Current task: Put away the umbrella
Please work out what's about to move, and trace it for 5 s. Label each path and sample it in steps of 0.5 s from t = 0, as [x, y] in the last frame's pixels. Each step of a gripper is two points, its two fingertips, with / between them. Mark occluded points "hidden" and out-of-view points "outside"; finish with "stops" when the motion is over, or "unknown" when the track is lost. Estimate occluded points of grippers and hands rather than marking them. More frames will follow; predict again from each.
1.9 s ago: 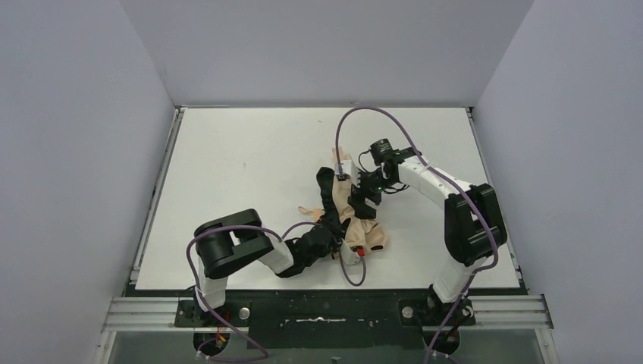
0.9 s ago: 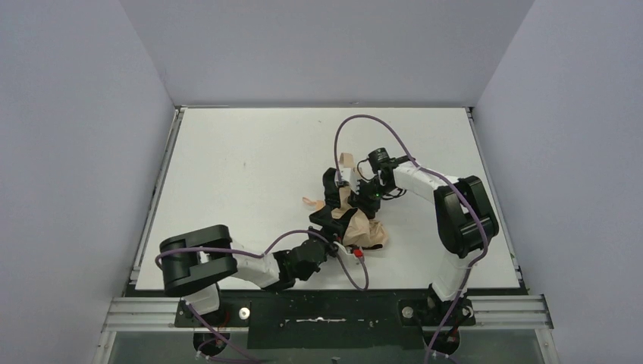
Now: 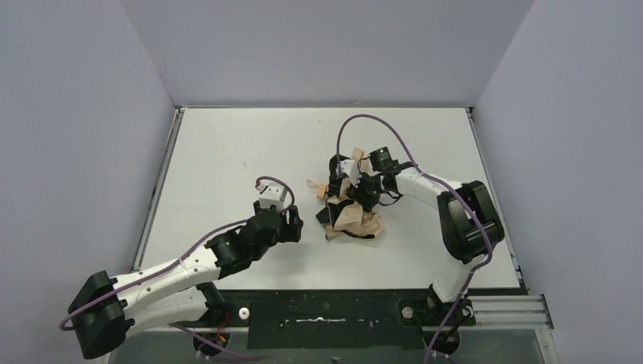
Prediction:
robot's left gripper: [282, 217]/[301, 220] [296, 214]/[309, 210] [305, 215]/[316, 210] [316, 212]/[321, 209] [320, 210]/[320, 210] [312, 220]/[313, 220] [313, 224]/[317, 224] [308, 220]/[324, 216] [318, 217]/[321, 217] [323, 209]/[324, 209] [332, 243]/[333, 243]

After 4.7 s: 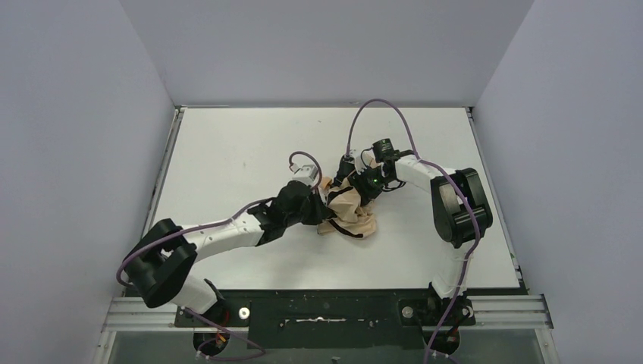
beige and black folding umbrella: [349, 199] [348, 202] [348, 201] [347, 202] [347, 205] [347, 208] [345, 208] [345, 209] [346, 213] [346, 217] [349, 225]
robot's left gripper: [330, 212]/[330, 212] [334, 250]/[335, 250] [302, 228]/[319, 234] [270, 189]/[293, 196] [304, 189]/[318, 209] [317, 181]/[326, 201] [326, 191]/[331, 206] [329, 196]/[331, 201] [332, 203]/[332, 204] stops
robot's right gripper: [354, 205]/[360, 199] [354, 205]/[360, 199] [354, 204]/[359, 195] [353, 205]/[355, 194] [351, 206]/[352, 195] [348, 206]/[349, 195] [346, 205]/[348, 195] [344, 205]/[346, 194] [352, 211]/[357, 189] [363, 198]/[378, 181] [359, 190]/[379, 187]

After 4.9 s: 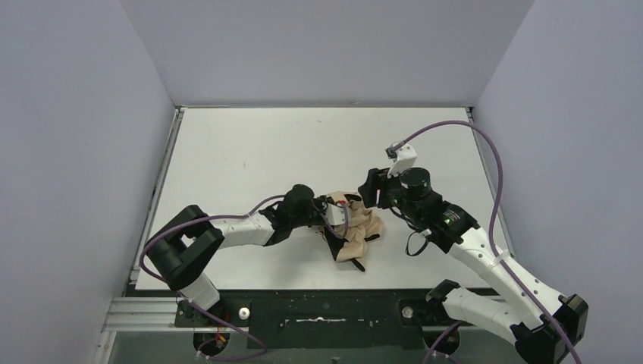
robot's left gripper: [329, 205]/[329, 206] [330, 200]/[330, 202] [337, 205]/[337, 206] [342, 209]/[341, 210] [341, 209]/[340, 217] [330, 200]/[333, 219] [276, 178]/[299, 200] [301, 189]/[311, 213] [317, 203]/[320, 226] [326, 214]/[327, 236] [330, 217]/[331, 229]
robot's right gripper: [360, 188]/[379, 183] [363, 194]/[389, 193] [357, 187]/[371, 170] [359, 214]/[360, 195] [357, 222]/[357, 210] [356, 215]/[357, 210] [355, 211]/[356, 204] [351, 213]/[351, 208] stops

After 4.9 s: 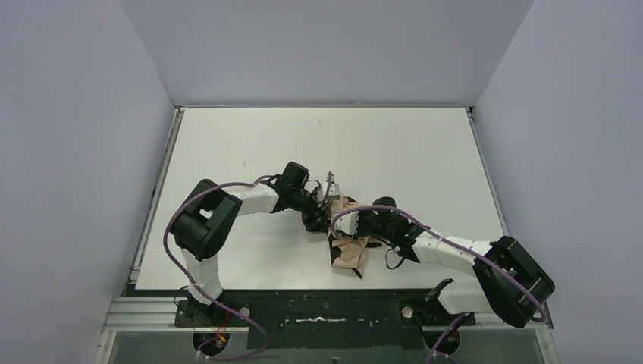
beige and black folding umbrella: [349, 233] [350, 233] [353, 233] [352, 233] [351, 233] [351, 233] [350, 233] [350, 230] [348, 223] [348, 214] [348, 213]
robot's left gripper: [329, 216]/[331, 230] [332, 219]/[333, 225] [332, 220]/[333, 225] [332, 219]/[333, 225] [332, 219]/[333, 225] [332, 219]/[332, 225] [332, 219]/[332, 224] [330, 216]/[331, 222] [326, 212]/[327, 217] [324, 200]/[326, 205] [322, 198]/[324, 203]
robot's right gripper: [350, 214]/[350, 210] [352, 219]/[354, 202] [364, 209]/[374, 190] [351, 199]/[365, 202] [340, 209]/[349, 213] [336, 209]/[343, 212] [333, 209]/[336, 211] [337, 213]/[339, 213] [345, 256]/[346, 256] [363, 275]/[365, 275] [367, 285]/[368, 285]

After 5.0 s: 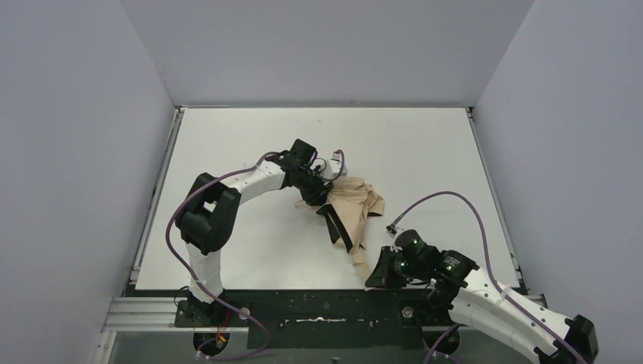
beige and black folding umbrella: [348, 213] [348, 212] [348, 210] [349, 212] [352, 216] [355, 220] [356, 222] [355, 223] [353, 224] [351, 226] [347, 228]
robot's left gripper: [322, 198]/[324, 203] [320, 192]/[322, 198] [318, 188]/[321, 194] [320, 190]/[322, 196] [325, 195]/[326, 202] [329, 198]/[329, 205] [333, 200]/[332, 206] [332, 200]/[332, 205] [326, 192]/[328, 205] [310, 178]/[322, 203] [285, 181]/[305, 203]
robot's right gripper: [366, 285]/[368, 286] [364, 300]/[366, 300] [363, 296]/[375, 294] [370, 223]/[396, 220] [364, 175]/[387, 170] [358, 190]/[371, 173] [360, 206]/[365, 185] [357, 217]/[361, 197] [356, 213]/[358, 203] [356, 211]/[359, 199] [352, 208]/[354, 197]

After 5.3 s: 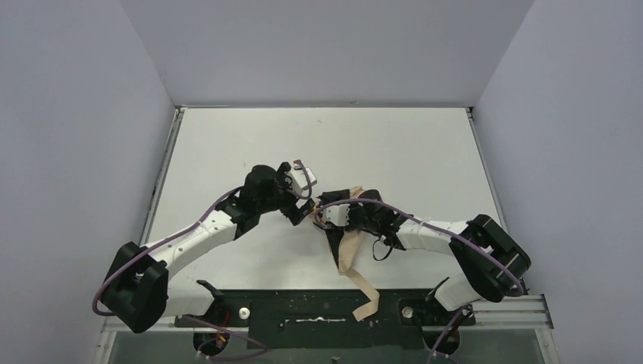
robot's left gripper: [298, 184]/[313, 208] [313, 189]/[323, 210] [319, 201]/[326, 220] [324, 211]/[327, 222] stops
robot's right gripper: [350, 210]/[350, 201] [348, 210]/[349, 204] [347, 210]/[347, 206] [347, 209]/[348, 205] [345, 219]/[348, 195] [362, 199]/[385, 181] [358, 214]/[376, 214] [344, 211]/[358, 213] [342, 215]/[346, 216] [340, 235]/[343, 234] [353, 246]/[368, 242]

